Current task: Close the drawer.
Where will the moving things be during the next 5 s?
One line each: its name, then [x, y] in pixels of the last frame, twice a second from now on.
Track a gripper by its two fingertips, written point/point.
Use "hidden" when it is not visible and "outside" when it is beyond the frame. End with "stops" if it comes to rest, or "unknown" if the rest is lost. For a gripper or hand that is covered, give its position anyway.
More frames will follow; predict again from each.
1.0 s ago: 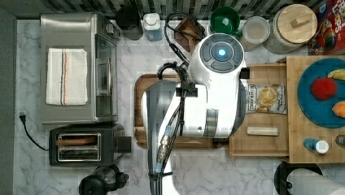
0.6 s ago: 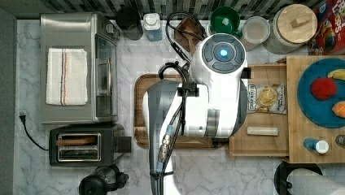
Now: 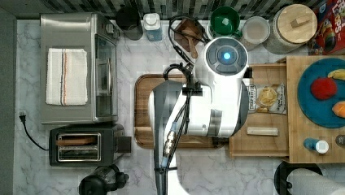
wooden drawer with black handle: [258, 110] [258, 110] [258, 110] [258, 110] [258, 110] [259, 110] [264, 110] [274, 110] [287, 110] [301, 110] [304, 110]
gripper: [206, 90]/[195, 81] [208, 94]/[183, 88] [198, 92]/[183, 91] [192, 96]/[187, 96] [193, 107]/[189, 107] [202, 102]/[198, 103] [215, 100]/[211, 101] [224, 101]/[220, 102] [238, 96]/[234, 96] [264, 97]/[260, 98] [273, 97]/[269, 98]

